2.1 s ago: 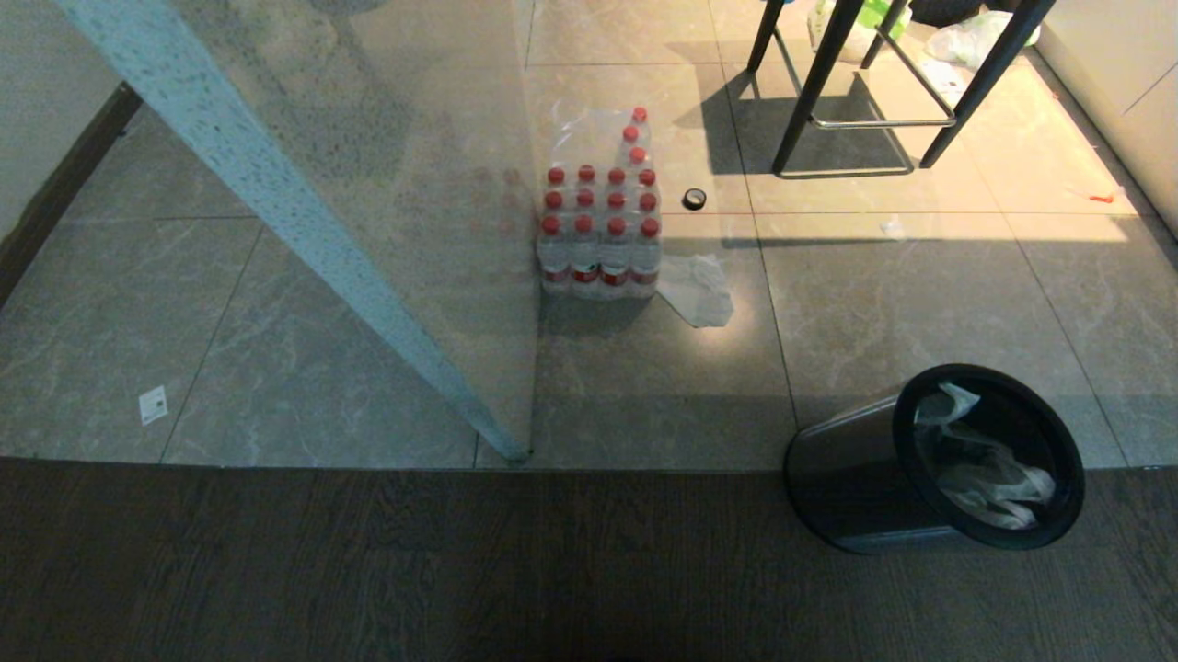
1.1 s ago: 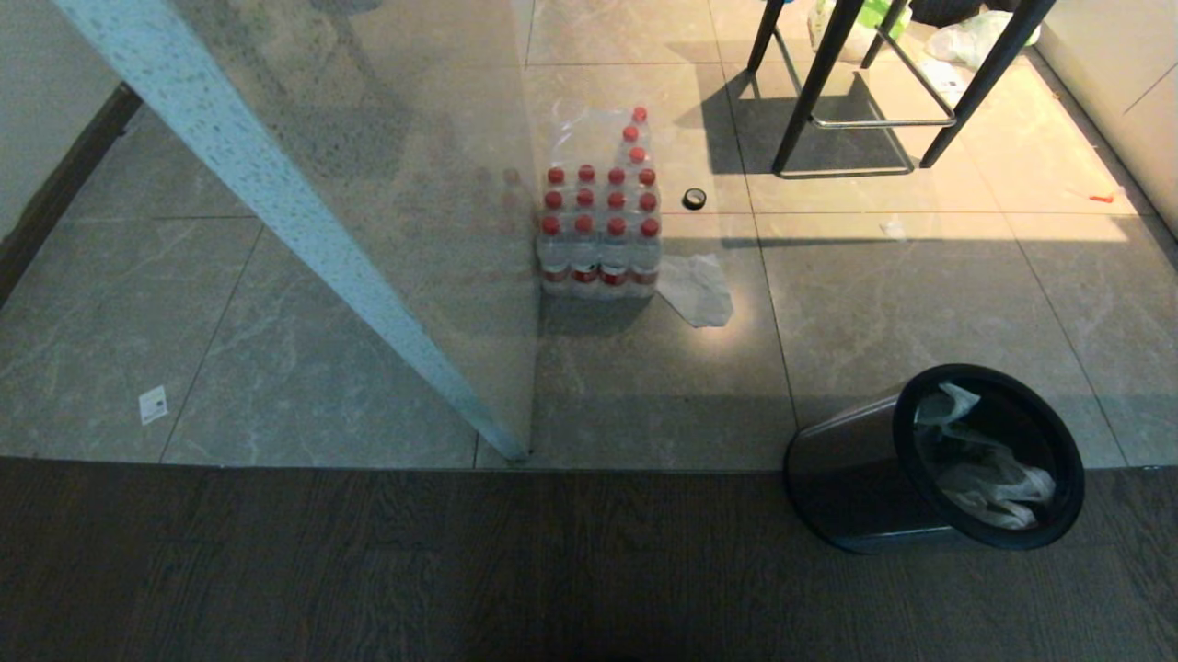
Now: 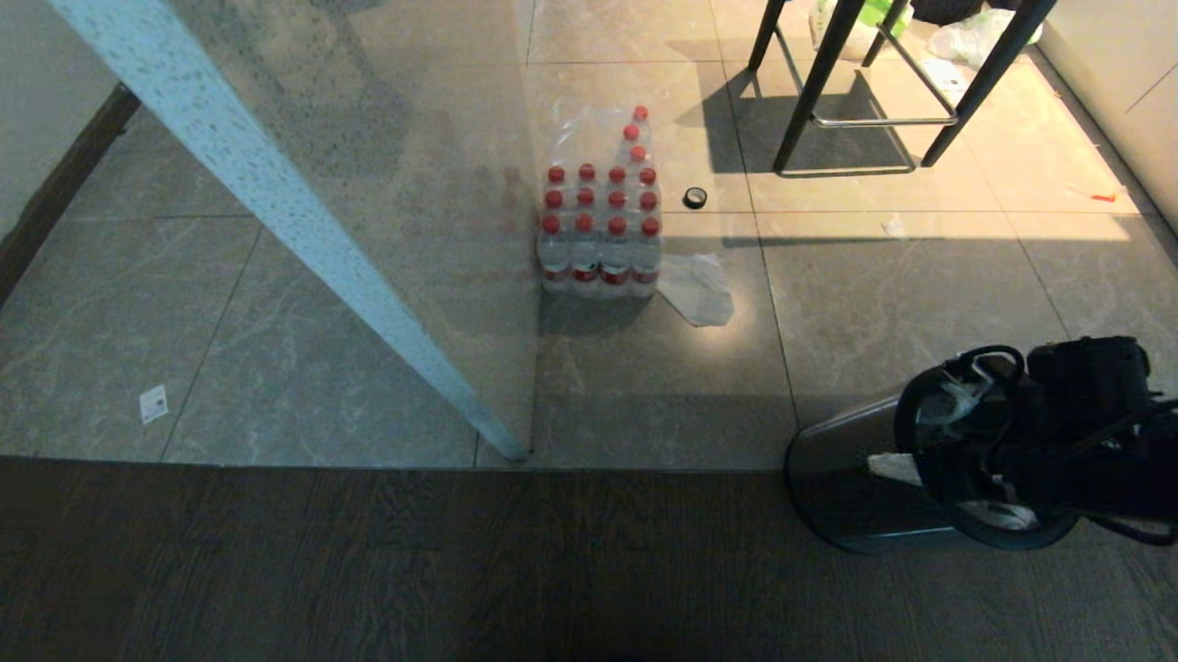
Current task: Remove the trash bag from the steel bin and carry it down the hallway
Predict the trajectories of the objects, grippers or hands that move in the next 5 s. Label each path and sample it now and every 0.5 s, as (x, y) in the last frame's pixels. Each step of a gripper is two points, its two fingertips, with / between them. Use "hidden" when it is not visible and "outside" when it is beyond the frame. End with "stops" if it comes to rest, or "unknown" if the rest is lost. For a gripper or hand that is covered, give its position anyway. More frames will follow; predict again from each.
steel bin outer sleeve with black rim: (939, 460) (939, 460) (948, 462) (989, 460) (1040, 435) (1083, 415) (1107, 399) (1071, 403) (1027, 416) (971, 389) (888, 355)
steel bin with black base: (939, 460) (939, 460) (946, 461) (969, 462) (980, 454) (971, 453) (961, 454) hidden hidden hidden (961, 454)
white plastic trash bag: (981, 463) (981, 463) (993, 466) (1023, 471) hidden hidden hidden hidden hidden hidden (1023, 460)
robot's right gripper: (858, 466)/(916, 458) (834, 465)/(895, 459) (877, 458)/(895, 455) (939, 453)/(955, 450) (999, 430)/(1016, 424) (1104, 433)/(1126, 421) outside outside outside (1049, 400)/(1055, 388) (863, 329)/(873, 325)

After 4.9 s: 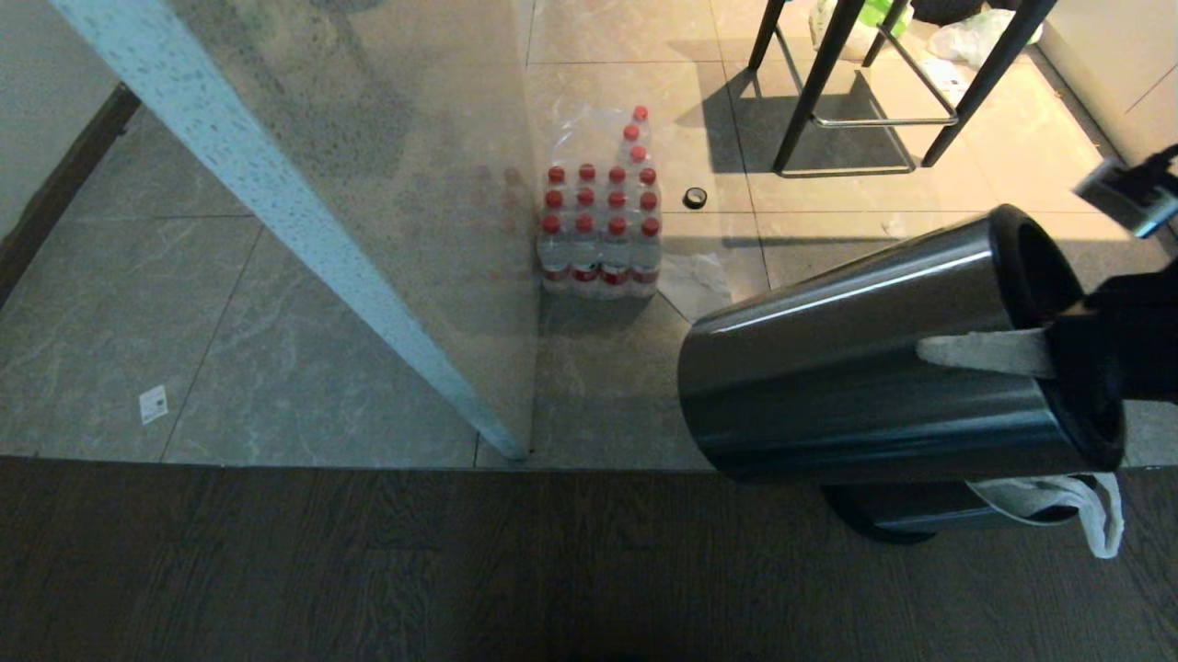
steel bin outer sleeve with black rim: (911, 359) (825, 345) (766, 328) (749, 305) (733, 283) stops
robot's right gripper: (912, 344)/(921, 338) (772, 328)/(783, 323) (749, 333)/(758, 326) (744, 338)/(770, 318) (748, 305)/(786, 277) (819, 325)/(853, 306) (1039, 391)/(1041, 390) outside outside outside (1161, 544)/outside

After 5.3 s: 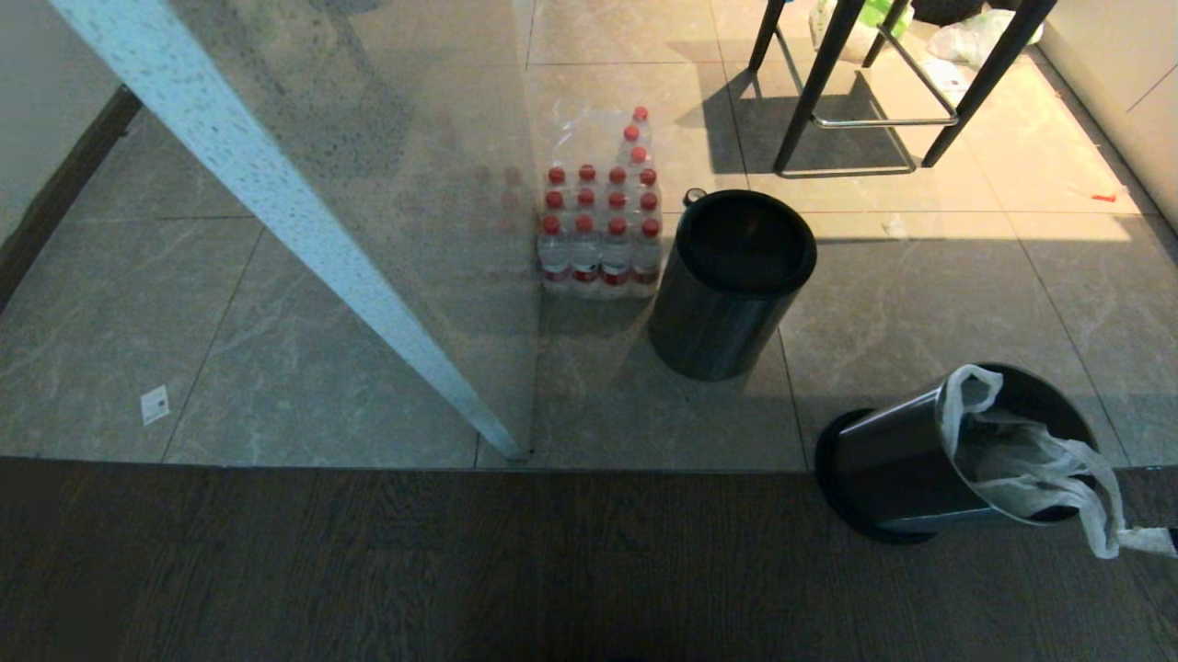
white plastic trash bag: (1023, 460) (1023, 460) (1027, 459) (1033, 458) (1033, 453) (1010, 442) (1001, 439) stops
robot's right gripper: (1133, 541)/outside (1096, 514)/(1164, 509) (1101, 503)/(1166, 495) (1136, 498)/(1140, 497) (1139, 469)/(1141, 469) (1064, 421)/(1065, 421) (1017, 411)/(1018, 412) (998, 398)/(1017, 405) (977, 383)/(1012, 402) (958, 369)/(992, 396) (934, 370)/(969, 397)

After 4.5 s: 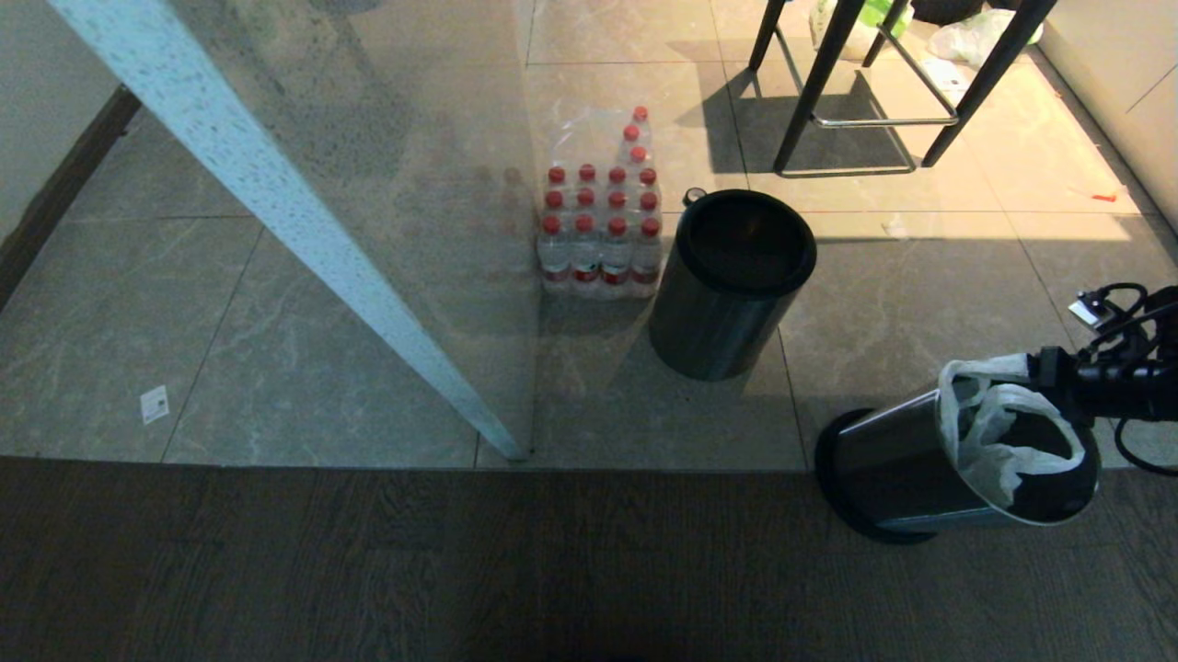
white plastic trash bag: (999, 434) (1000, 434) (1001, 434) (1003, 435) (1027, 447) (1040, 445) (1054, 437) (1070, 427) (1075, 427) (1085, 417) (1097, 405)
robot's right gripper: (959, 369)/(993, 396) (934, 370)/(969, 396) (935, 373)/(974, 394) (957, 381)/(968, 387) (974, 386)/(977, 388) (1012, 401)/(1013, 402) (1062, 408)/(1063, 408) (1118, 362)/(1119, 362) (1128, 357)/(1130, 357) (1166, 326)/(1168, 326) outside

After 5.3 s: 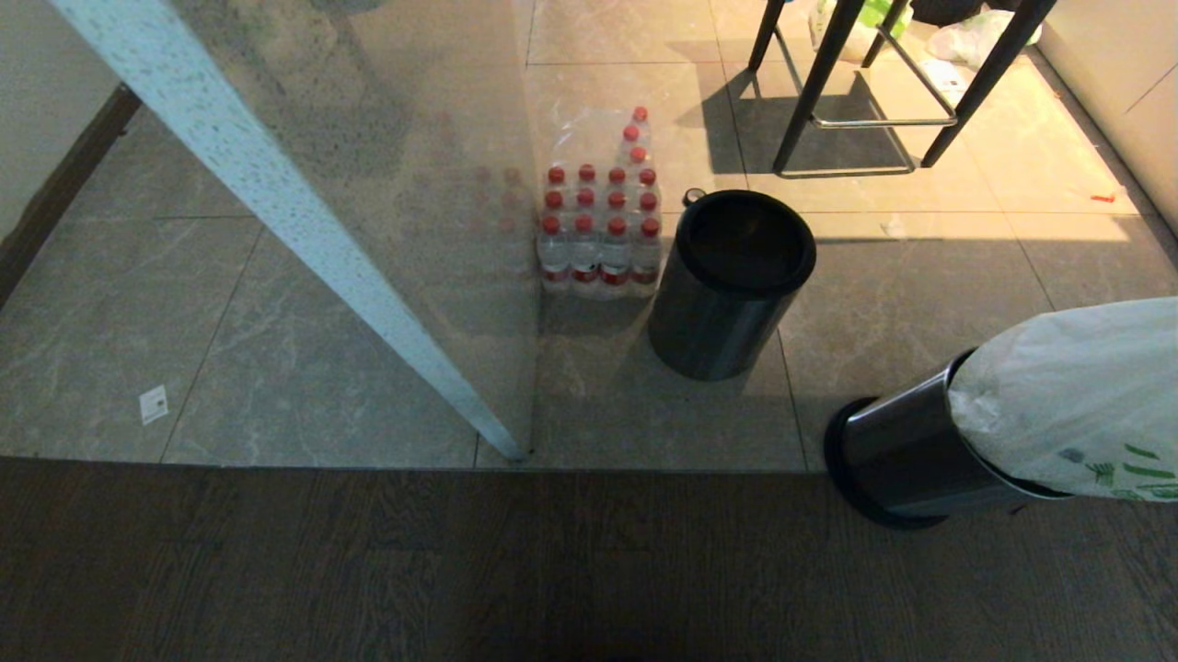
steel bin outer sleeve with black rim: (733, 283) (733, 283) (733, 283) (733, 283) (733, 283) (733, 283) (728, 295) (717, 326) (709, 357) (704, 387) (700, 417)
steel bin with black base: (964, 438) (964, 438) (964, 438) (964, 438) (964, 438) (964, 438) (957, 446) (940, 465) (925, 485) (913, 509) (902, 534)
white plastic trash bag: (1101, 401) (1052, 418) (1049, 519) (974, 630) (957, 647) (957, 639) (955, 636) (950, 640) (950, 642) (964, 642) (950, 652)

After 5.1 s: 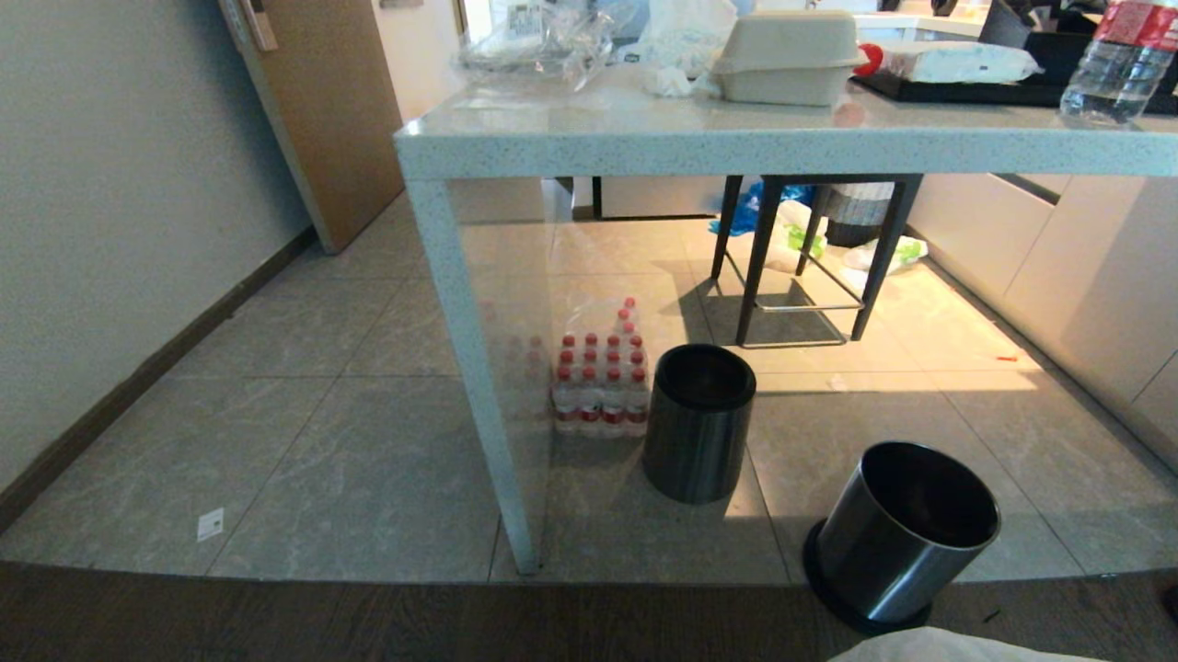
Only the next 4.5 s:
steel bin outer sleeve with black rim: (699, 421) (698, 426) (698, 427) (741, 426) (786, 425) (831, 425) (874, 423) (906, 422) (934, 421) (963, 419)
steel bin with black base: (900, 537) (898, 539) (898, 537) (951, 537) (1003, 535) (1051, 532) (1101, 529) (1130, 526) (1153, 523) (1176, 521)

